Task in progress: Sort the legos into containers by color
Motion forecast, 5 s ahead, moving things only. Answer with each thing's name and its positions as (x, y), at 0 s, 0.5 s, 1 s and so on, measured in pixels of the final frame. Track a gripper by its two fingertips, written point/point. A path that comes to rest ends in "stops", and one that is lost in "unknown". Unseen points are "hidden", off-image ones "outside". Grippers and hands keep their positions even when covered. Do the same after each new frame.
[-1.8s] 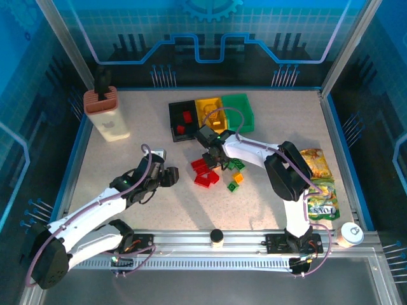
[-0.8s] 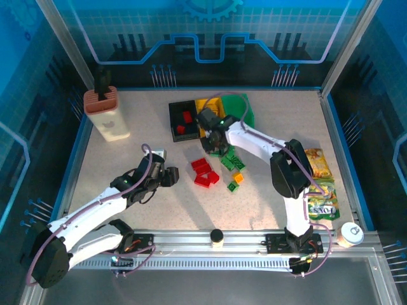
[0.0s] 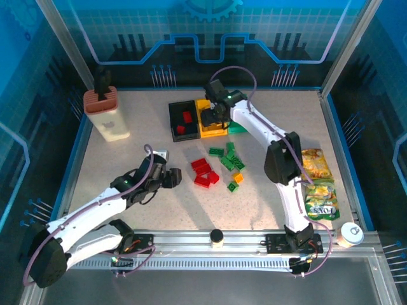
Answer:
square yellow lego brick: (238, 177) (238, 177) (238, 177) hidden hidden hidden hidden hidden (215, 114) stops
robot's left gripper: (164, 173)/(178, 173) (175, 174)/(190, 176) (181, 173)/(195, 176) (181, 173)/(196, 175) (181, 173)/(196, 175) (182, 173)/(196, 175) (176, 174)/(190, 176) (175, 176)/(191, 178) (186, 180)/(202, 184) (193, 179)/(210, 185) (194, 179)/(206, 184)
robot's right gripper: (207, 122)/(222, 117) (225, 150)/(240, 146) (231, 175)/(243, 172) (231, 179)/(242, 176) (233, 180)/(240, 179) (225, 163)/(231, 162) (212, 121)/(218, 120) (213, 129)/(229, 125) (226, 152)/(242, 149) (232, 157)/(248, 155) (234, 161)/(250, 160)

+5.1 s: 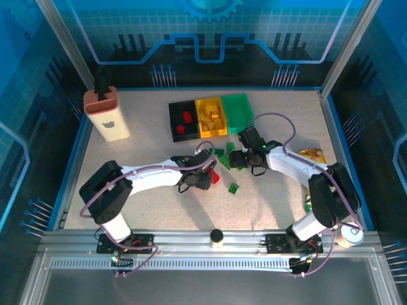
square red lego brick: (213, 177) (213, 177) (213, 177) hidden hidden hidden hidden (185, 127) (185, 127) (185, 127) hidden
robot's left gripper: (193, 176)/(205, 181) (181, 129)/(194, 129) (169, 118)/(190, 116) (159, 134)/(180, 130) (155, 150)/(175, 147) (151, 156)/(170, 152) (146, 160)/(165, 156) (150, 165)/(169, 162) (171, 167)/(190, 167) (186, 160)/(198, 160) (188, 159)/(197, 159)
robot's right gripper: (234, 161)/(250, 160) (235, 165)/(251, 164) (236, 166)/(252, 165) (213, 175)/(227, 168) (211, 181)/(218, 177) (196, 158)/(201, 154) (184, 126)/(189, 122) (186, 132)/(201, 123) (210, 140)/(226, 133) (225, 154)/(242, 149) (228, 158)/(245, 153)

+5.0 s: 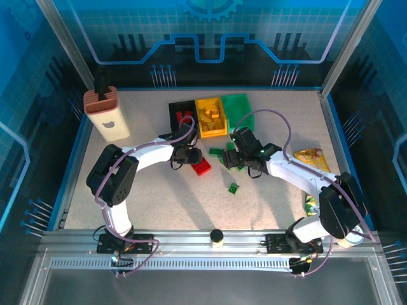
long red lego brick: (198, 163) (193, 166) (188, 168) hidden hidden (188, 167) (188, 167) (188, 167) hidden hidden (189, 123)
robot's left gripper: (188, 159)/(197, 159) (180, 163)/(189, 162) (177, 163)/(190, 163) (181, 169)/(196, 171) (179, 167)/(195, 170) (178, 164)/(194, 169) (177, 165)/(192, 169) (181, 166)/(193, 169) (185, 164)/(191, 165) (182, 117)/(188, 117) (173, 115)/(190, 114)
robot's right gripper: (228, 158)/(245, 153) (228, 158)/(245, 154) (227, 160)/(244, 156) (228, 161)/(245, 157) (229, 165)/(246, 161) (229, 165)/(245, 162) (229, 165)/(246, 162) (228, 166)/(244, 163) (228, 166)/(244, 163) (230, 169)/(246, 167) (230, 170)/(247, 167)

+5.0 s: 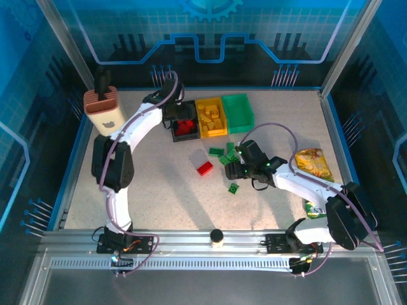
long red lego brick: (205, 168) (205, 168) (205, 168) (205, 168) hidden hidden hidden hidden (178, 126) stops
robot's left gripper: (173, 115)/(190, 114) (160, 139)/(177, 136) (155, 152)/(171, 149) (153, 152)/(170, 150) (153, 153)/(169, 150) (153, 153)/(169, 150) (152, 159)/(167, 156) (151, 161)/(166, 158) (159, 165)/(174, 163) (167, 165)/(183, 165) (169, 164)/(185, 164)
robot's right gripper: (230, 170)/(247, 167) (209, 169)/(229, 162) (199, 174)/(220, 172) (197, 171)/(213, 172) (201, 169)/(208, 169) (203, 169)/(209, 168) (184, 138)/(190, 136) (177, 124)/(193, 119) (191, 128)/(210, 122) (226, 152)/(240, 149) (227, 155)/(239, 154)

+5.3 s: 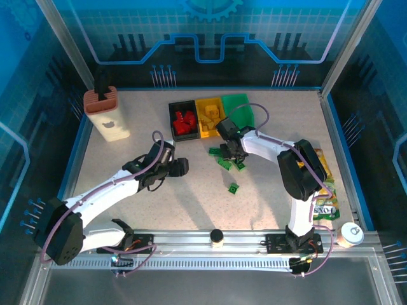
robot's left gripper: (169, 165)/(185, 164) (170, 165)/(185, 164) (171, 166)/(186, 166) (173, 166)/(188, 167) (177, 163)/(192, 164) (178, 163)/(193, 163) (179, 163)/(194, 163) (179, 163)/(194, 164) (181, 163)/(196, 164) (184, 170)/(199, 172) (190, 170)/(204, 173)
robot's right gripper: (228, 156)/(236, 155) (230, 150)/(236, 149) (236, 114)/(242, 114) (231, 112)/(249, 111) (235, 140)/(252, 139) (229, 161)/(242, 158) (233, 168)/(244, 165) (235, 168)/(241, 166) (234, 146)/(240, 145) (238, 114)/(244, 114) (235, 120)/(252, 118)

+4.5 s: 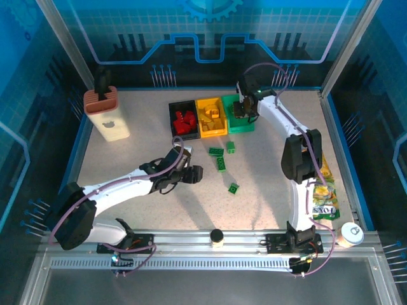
long green lego brick: (221, 164) hidden hidden hidden hidden hidden hidden hidden (234, 119) hidden hidden
robot's left gripper: (184, 170)/(199, 172) (190, 170)/(205, 173) (207, 163)/(221, 165) (215, 166)/(227, 168) (216, 162)/(222, 164) (232, 115)/(239, 117) (226, 104)/(245, 109) (208, 116)/(228, 122) (180, 151)/(200, 155) (161, 161)/(181, 162) (154, 168)/(175, 169)
robot's right gripper: (238, 114)/(244, 113) (235, 120)/(252, 118) (245, 140)/(263, 139) (248, 150)/(266, 150) (250, 156)/(268, 157) (254, 163)/(271, 165) (255, 162)/(272, 164) (243, 167)/(261, 166) (220, 155)/(237, 149) (207, 154)/(224, 148) (207, 153)/(224, 147)

